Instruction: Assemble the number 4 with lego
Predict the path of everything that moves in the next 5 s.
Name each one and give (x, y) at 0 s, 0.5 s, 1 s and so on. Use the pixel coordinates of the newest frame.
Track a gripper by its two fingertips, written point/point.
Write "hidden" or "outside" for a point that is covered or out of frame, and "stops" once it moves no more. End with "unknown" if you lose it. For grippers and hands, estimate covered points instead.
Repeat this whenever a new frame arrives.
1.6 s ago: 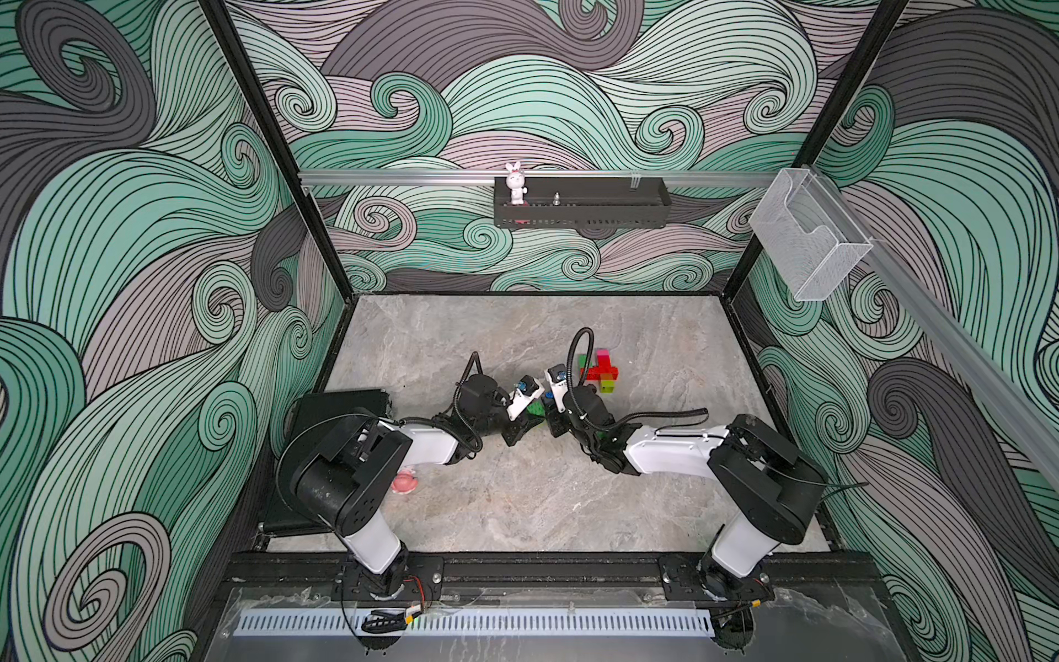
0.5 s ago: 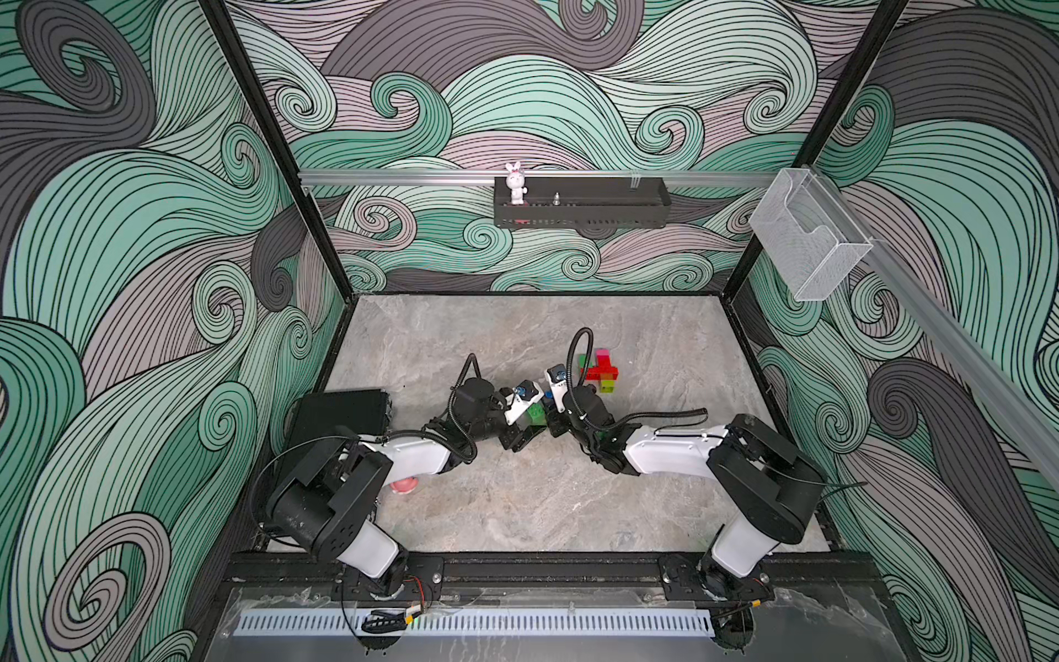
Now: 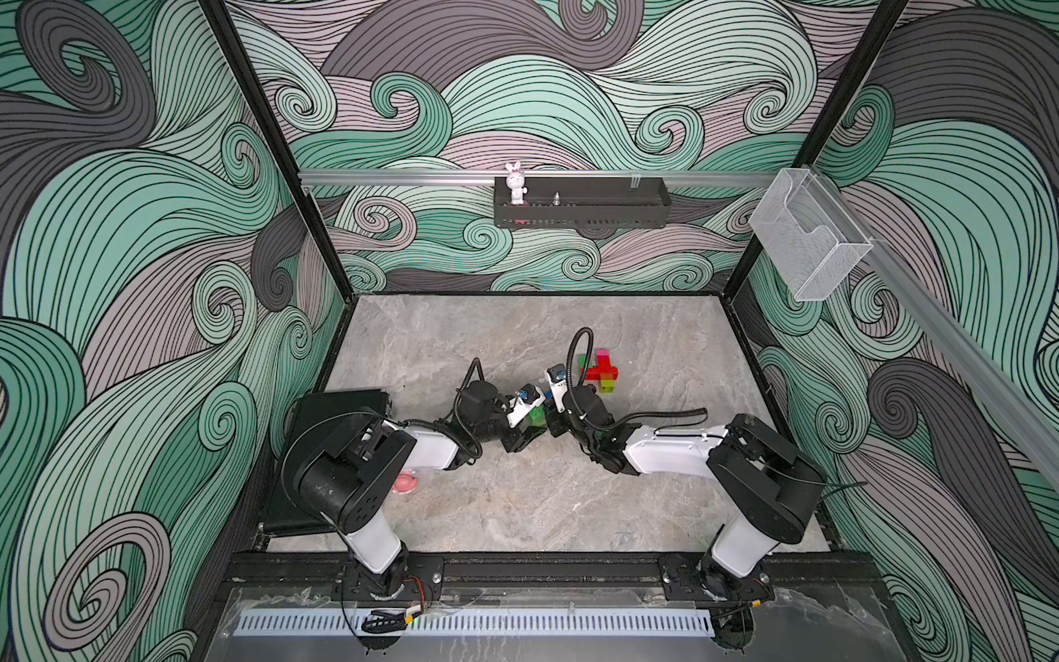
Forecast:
green and lime lego piece: (536, 417) (536, 414) (536, 414) (538, 414) (540, 414) (544, 410) (540, 370) (533, 366) (536, 372) stops
blue and pink lego piece: (549, 405) (549, 405) (549, 405) (549, 405) (553, 407) (558, 406) (553, 368) (546, 366) (549, 374) stops
robot's left gripper: (533, 409)/(546, 431) (535, 412)/(542, 424) (536, 412)/(542, 424) (536, 412)/(542, 424) (536, 413)/(543, 424) (537, 411)/(543, 422) (533, 373)/(541, 379) (526, 373)/(533, 372) (532, 378)/(538, 373) (526, 380)/(533, 372) (475, 387)/(497, 369)
robot's right gripper: (544, 403)/(555, 397) (543, 403)/(554, 397) (544, 403)/(555, 397) (544, 403)/(555, 397) (549, 412)/(562, 404) (563, 429)/(586, 412) (623, 406)/(662, 400) (626, 415)/(665, 415) (626, 417)/(665, 416) (641, 404)/(682, 407) (688, 393)/(731, 404)

